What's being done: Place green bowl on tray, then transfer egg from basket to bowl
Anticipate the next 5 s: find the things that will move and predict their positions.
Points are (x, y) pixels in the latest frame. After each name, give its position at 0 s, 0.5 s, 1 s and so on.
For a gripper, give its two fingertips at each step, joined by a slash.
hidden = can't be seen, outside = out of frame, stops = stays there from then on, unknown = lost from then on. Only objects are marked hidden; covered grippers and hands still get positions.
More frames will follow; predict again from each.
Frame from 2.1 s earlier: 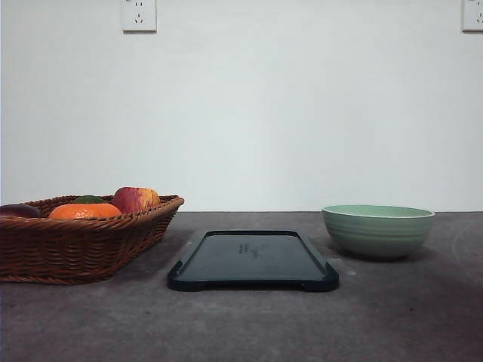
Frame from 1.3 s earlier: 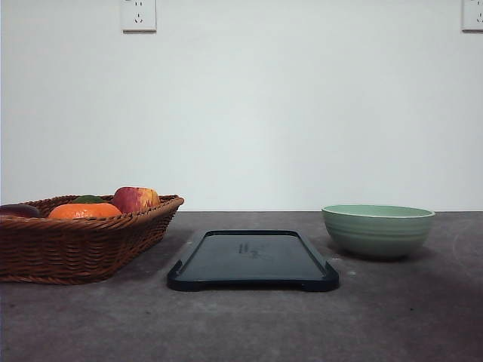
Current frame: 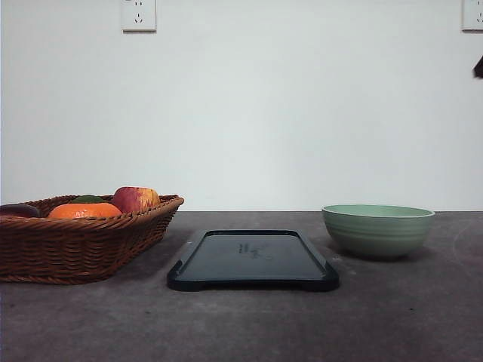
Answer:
green bowl: (378, 231) (378, 231) (378, 231) (378, 231) (378, 231) (380, 221) (363, 166) (253, 153) (242, 184) (245, 225) (246, 226)
robot's left gripper: outside (50, 109)/(51, 108) (50, 129)/(75, 117) (50, 129)/(75, 117) (50, 128)/(75, 116) stops
robot's right gripper: (478, 70)/(479, 70) (446, 144)/(447, 144) (435, 154)/(458, 164) (443, 130)/(468, 138) (424, 193)/(445, 198) (424, 232)/(424, 232) (407, 169)/(407, 169) (285, 131)/(285, 131) (269, 195)/(269, 195) (280, 220)/(280, 220) (278, 220)/(291, 221)

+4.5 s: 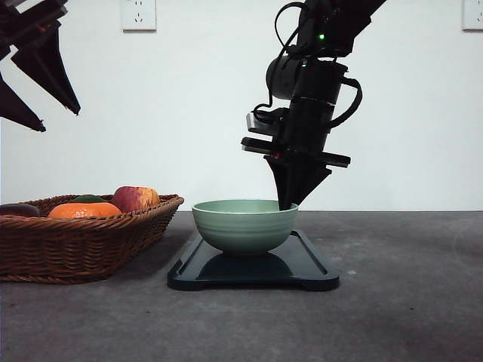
brown egg: hidden hidden hidden hidden hidden hidden hidden hidden hidden (71, 195) (121, 134)
robot's left gripper: (52, 126)/(77, 114) (52, 126)/(77, 114) (54, 123)/(78, 111) (54, 123)/(79, 111) (54, 123)/(79, 111) (58, 119)/(90, 105) (71, 188)/(101, 184) (72, 229)/(102, 228) (78, 237)/(97, 236) (74, 227)/(92, 226) (116, 130)/(132, 126)
robot's right gripper: (280, 220)/(280, 220) (278, 220)/(291, 221) (272, 140)/(284, 143) (324, 155)/(337, 158) (427, 180)/(443, 182) (429, 146)/(445, 149) stops

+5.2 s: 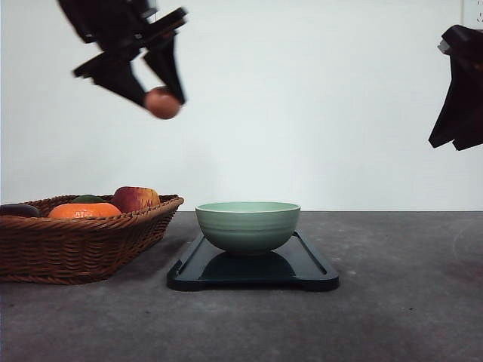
brown egg: (162, 103) (229, 143) (241, 197) (245, 217) hidden hidden hidden hidden hidden hidden hidden
robot's left gripper: (162, 113)/(178, 106) (233, 145)/(248, 141) (258, 201)/(274, 199) (255, 221)/(270, 220) (253, 235)/(269, 234) (244, 240)/(270, 240) (245, 192)/(271, 188) (227, 140)/(255, 132) (134, 164)/(165, 155) (9, 180)/(48, 167) (9, 178)/(9, 178)
robot's right gripper: (429, 146)/(445, 149) (429, 146)/(446, 149) (432, 150)/(449, 154) (432, 150)/(449, 154) (432, 150)/(449, 154) (432, 150)/(449, 154) (436, 157)/(453, 160) (441, 163)/(458, 166) (441, 163)/(458, 166) (420, 149)/(436, 153) (397, 136)/(398, 137)

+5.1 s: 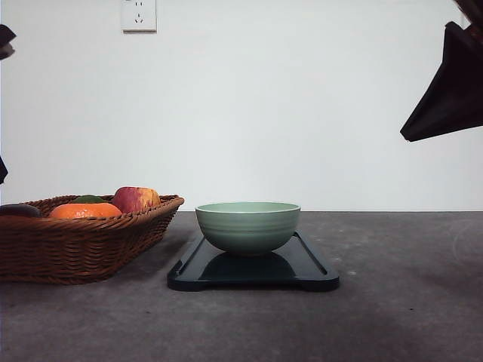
robot's left gripper: (8, 179)/(8, 179) (3, 167)/(3, 167) outside outside stops
robot's right gripper: (397, 138)/(398, 138) (397, 137)/(398, 138) (391, 127)/(392, 127) (391, 126)/(392, 127) (390, 125)/(391, 125) (412, 122)/(413, 122) outside outside stops

